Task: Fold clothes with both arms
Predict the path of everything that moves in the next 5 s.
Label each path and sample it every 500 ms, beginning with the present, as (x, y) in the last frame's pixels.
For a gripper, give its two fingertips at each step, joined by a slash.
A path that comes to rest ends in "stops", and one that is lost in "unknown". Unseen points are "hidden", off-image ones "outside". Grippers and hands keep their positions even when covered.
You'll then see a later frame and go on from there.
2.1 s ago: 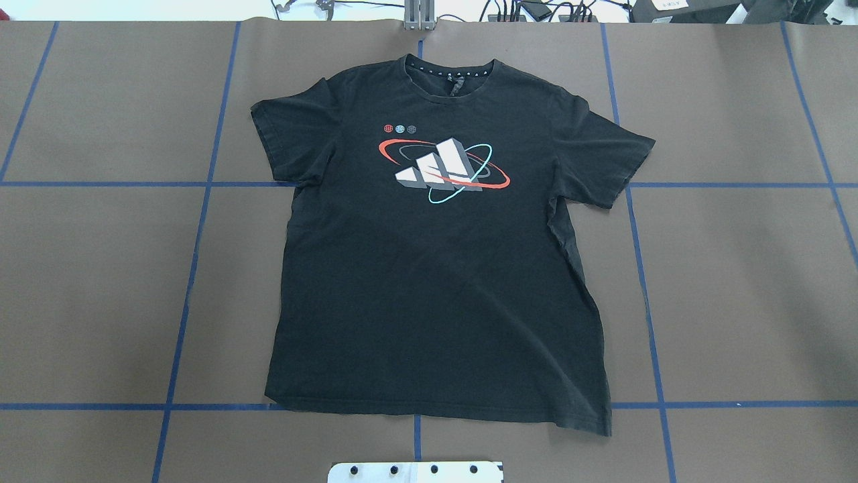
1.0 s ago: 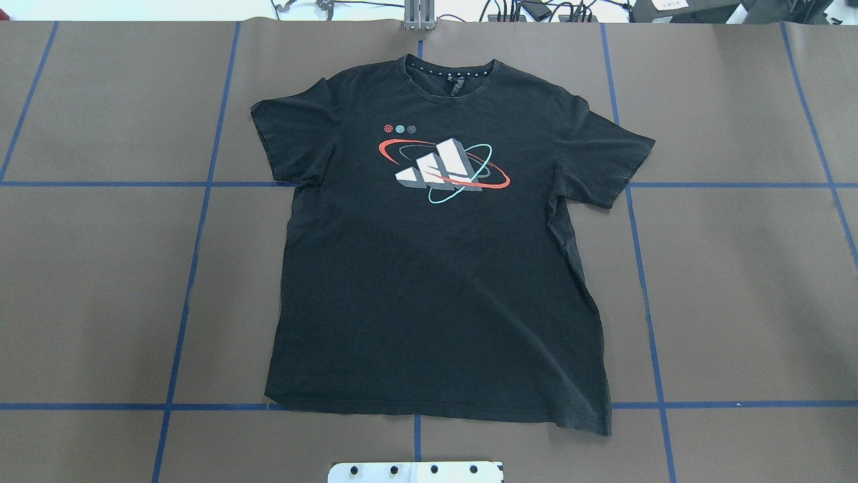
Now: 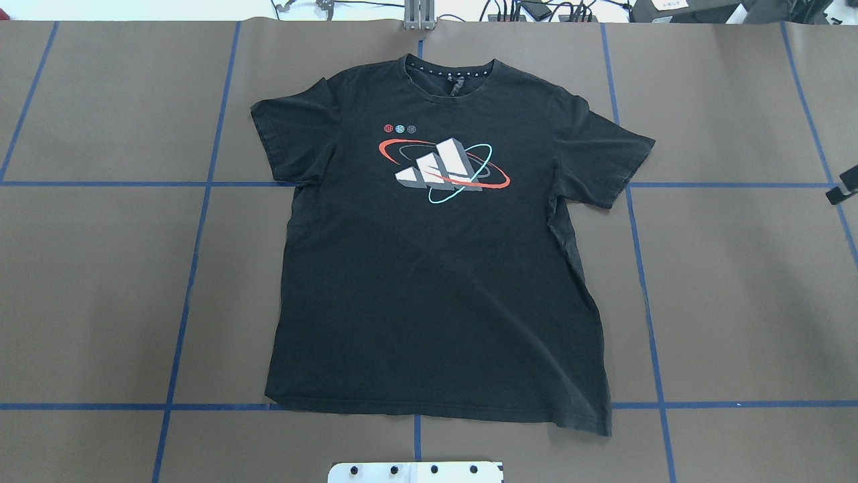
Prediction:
robot's left gripper: outside outside outside outside outside outside outside outside outside outside (32, 88)/(72, 106)
robot's right gripper: (828, 198)/outside (720, 141)/(760, 140) (657, 131)/(696, 132) (639, 134)/(678, 137) (636, 140)/(672, 144) (649, 146)/(659, 147) (651, 128)/(651, 128) (585, 127)/(585, 127) (496, 136)/(496, 136) (483, 139)/(485, 140) (452, 137)/(490, 150)

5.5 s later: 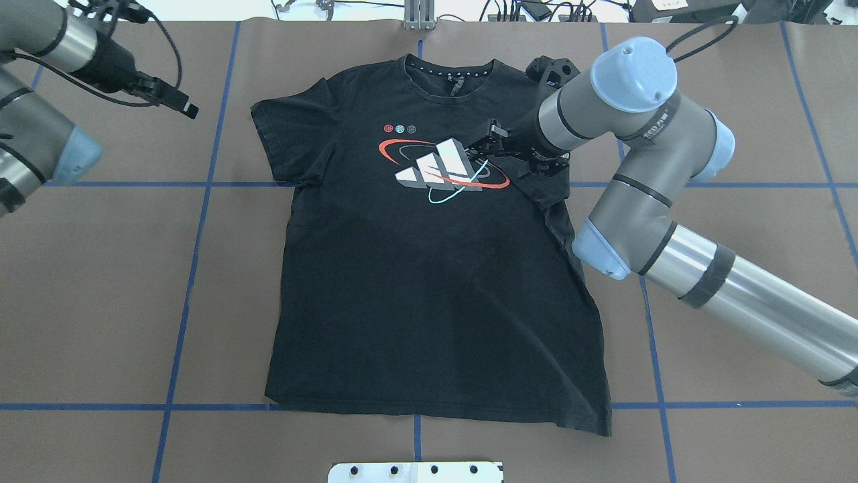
robot's left gripper: (167, 103)/(199, 115) (208, 100)/(237, 114) (234, 110)/(259, 120) (245, 109)/(264, 116) (254, 112)/(270, 118) (265, 108)/(265, 108) (322, 111)/(322, 111) (379, 122)/(379, 121) (375, 121)/(399, 118) (356, 131)/(399, 122) (340, 140)/(382, 131)
robot's right gripper: (475, 160)/(519, 175) (498, 174)/(543, 189) (508, 179)/(552, 194) (510, 180)/(554, 194) (511, 180)/(555, 194) (511, 180)/(555, 194) (509, 179)/(553, 193) (508, 179)/(552, 194) (507, 178)/(551, 193) (490, 210)/(534, 235) (533, 324)/(581, 354)

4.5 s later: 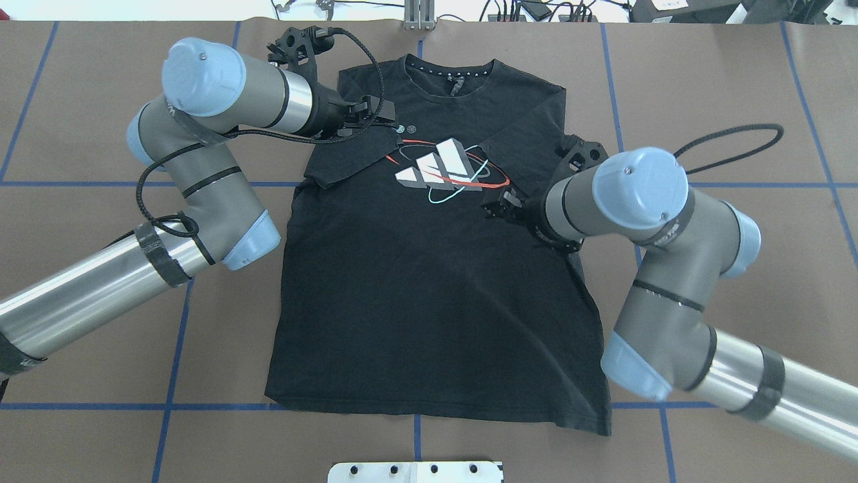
robot's left gripper: (354, 133)/(396, 124) (340, 140)/(382, 131) (338, 142)/(380, 133) (337, 141)/(379, 132) (335, 143)/(377, 134) (334, 143)/(376, 134) (334, 143)/(376, 134) (316, 164)/(358, 149) (303, 278)/(349, 259) (265, 366)/(315, 346) (256, 386)/(302, 364)
robot's right gripper: (492, 220)/(536, 245) (536, 330)/(585, 361) (575, 387)/(623, 415) (579, 416)/(618, 446) (580, 417)/(617, 446) (589, 422)/(605, 435) (603, 427)/(603, 427) (616, 434)/(616, 434) (622, 440)/(622, 440) stops

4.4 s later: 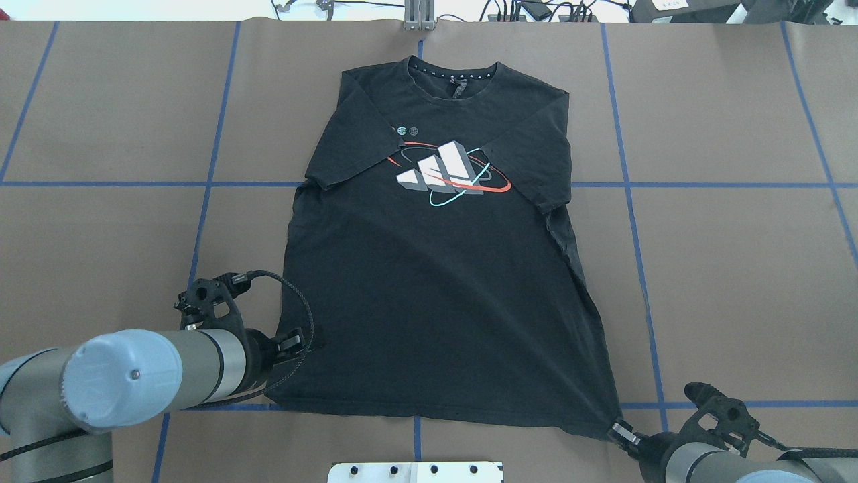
black t-shirt with logo: (444, 258) (444, 258) (444, 258) (444, 258) (444, 259) (444, 264) (442, 273) (442, 267) (442, 241) (440, 203) (437, 181)
robot's left gripper: (272, 357)/(323, 337) (254, 382)/(301, 360) (261, 403)/(306, 380) (269, 402)/(298, 387) (283, 394)/(285, 393) (288, 408)/(290, 407) (284, 419)/(286, 418) (278, 376)/(279, 375) (288, 298)/(290, 296) (272, 210)/(273, 209) (270, 163)/(272, 162)
robot's right gripper: (622, 441)/(622, 441) (622, 441)/(622, 441) (621, 441)/(621, 442) (621, 441)/(621, 442) (622, 441)/(622, 441) (628, 439)/(628, 440) (639, 440)/(639, 440) (633, 407)/(633, 407) (625, 319)/(626, 319) (625, 231)/(625, 231) (626, 159)/(626, 159)

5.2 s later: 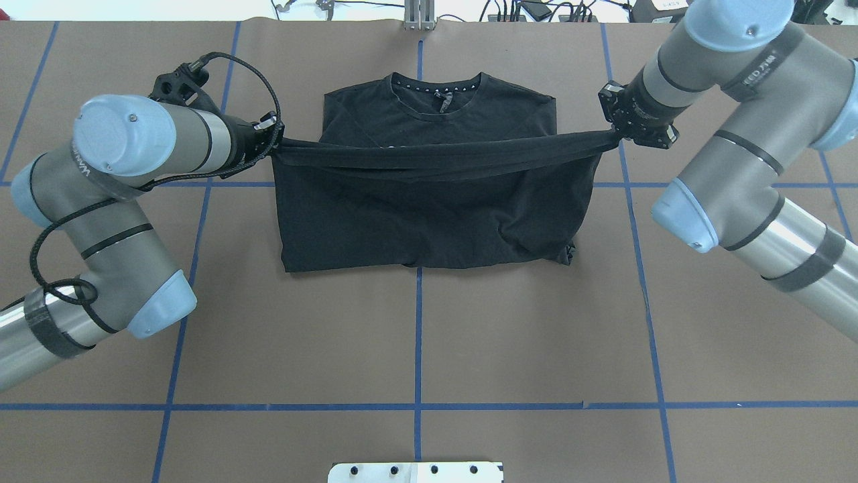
black t-shirt with logo: (436, 176) (434, 171) (429, 166) (423, 160) (420, 157) (420, 157) (420, 157) (420, 157) (420, 157) (428, 169) (448, 194)
robot's left gripper: (277, 147)/(278, 146) (293, 121)/(294, 120) (292, 121)/(293, 120) (290, 117)/(291, 116) (278, 94)/(285, 88) (272, 89)/(288, 73) stops
robot's right gripper: (615, 138)/(615, 138) (587, 103)/(587, 103) (573, 99)/(573, 99) (567, 98)/(568, 98) (553, 84)/(563, 91) (556, 139)/(579, 161) (540, 203)/(568, 228) (534, 225)/(561, 248) (536, 232)/(559, 251) (548, 240)/(549, 241) (565, 244)/(566, 245)

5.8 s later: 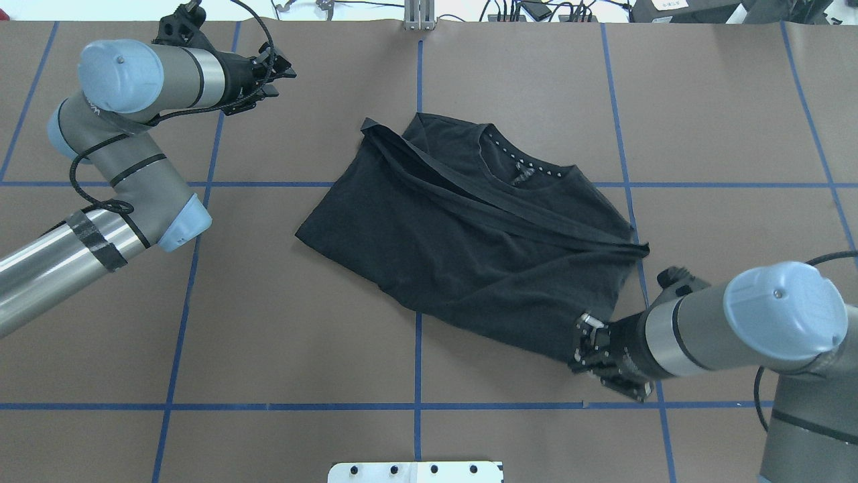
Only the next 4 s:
black t-shirt with logo: (477, 233) (486, 276) (493, 315) (493, 315) (493, 315) (493, 315) (493, 315) (492, 314) (480, 303)
robot's left gripper: (277, 90)/(294, 72) (281, 105)/(298, 85) (281, 173)/(302, 150) (299, 251)/(325, 232) (304, 274)/(329, 257) (305, 276)/(329, 260) (311, 273)/(334, 259) (319, 255)/(322, 253) (310, 214)/(311, 214)
robot's right gripper: (575, 361)/(576, 362) (557, 479)/outside (542, 426)/(582, 474) (541, 305)/(580, 360) (537, 271)/(574, 323) stops

